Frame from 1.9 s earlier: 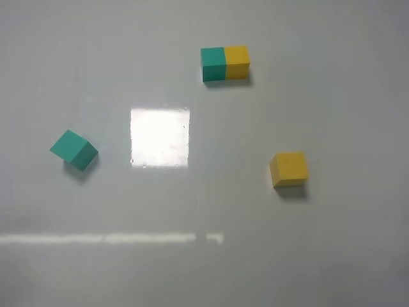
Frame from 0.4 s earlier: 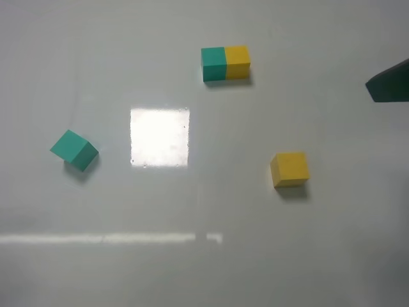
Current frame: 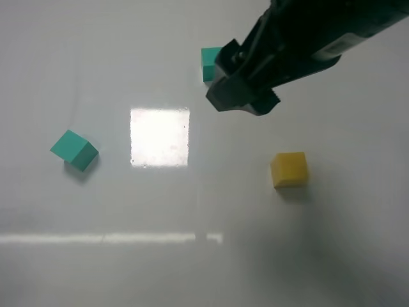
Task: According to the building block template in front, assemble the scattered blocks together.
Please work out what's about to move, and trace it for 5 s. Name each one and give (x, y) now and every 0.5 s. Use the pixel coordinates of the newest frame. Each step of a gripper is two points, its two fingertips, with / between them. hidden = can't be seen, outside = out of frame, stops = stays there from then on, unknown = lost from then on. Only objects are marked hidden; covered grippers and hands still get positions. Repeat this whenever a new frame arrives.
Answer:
teal cube: (74, 150) (74, 150) (74, 150) (74, 150) (74, 150) (74, 150) (70, 151) (94, 156) (159, 164) (215, 170) (235, 171)
black robot gripper: (247, 93)/(279, 54) (77, 122)/(115, 83) (45, 151)/(78, 113) (52, 158)/(83, 121) (60, 165)/(88, 130) (66, 166)/(89, 137) (65, 163)/(81, 141) (89, 169)/(103, 145) (156, 180)/(164, 152) (213, 189)/(217, 157) (232, 188)/(234, 158)

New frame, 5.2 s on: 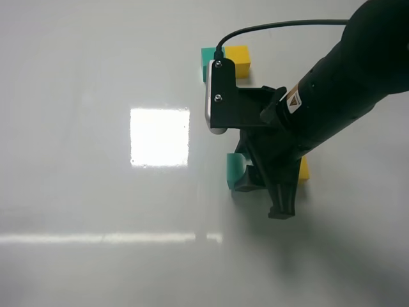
teal cube: (242, 171) (258, 172) (266, 171) (273, 169) (273, 169) (273, 169) (273, 169) (274, 169) (275, 167) (262, 166) (238, 160)
yellow cube: (289, 169) hidden hidden hidden hidden (302, 170) (302, 170) hidden hidden hidden hidden
black robot gripper: (239, 188)/(240, 159) (253, 188)/(255, 159) (261, 187)/(262, 158) (269, 186)/(269, 157) (269, 196)/(267, 146) (288, 190)/(287, 141) (282, 193)/(283, 145) (279, 191)/(282, 149) (279, 187)/(282, 156) (267, 186)/(270, 156) (245, 179)/(247, 150)

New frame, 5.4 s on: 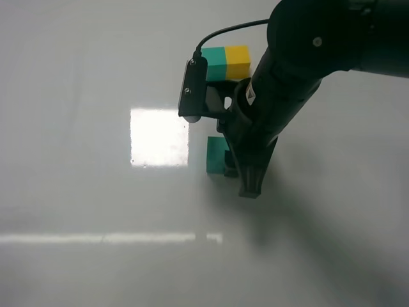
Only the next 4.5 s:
black robot gripper: (229, 175)/(231, 146) (226, 175)/(228, 146) (227, 175)/(229, 147) (237, 157)/(244, 110) outside outside outside outside outside outside

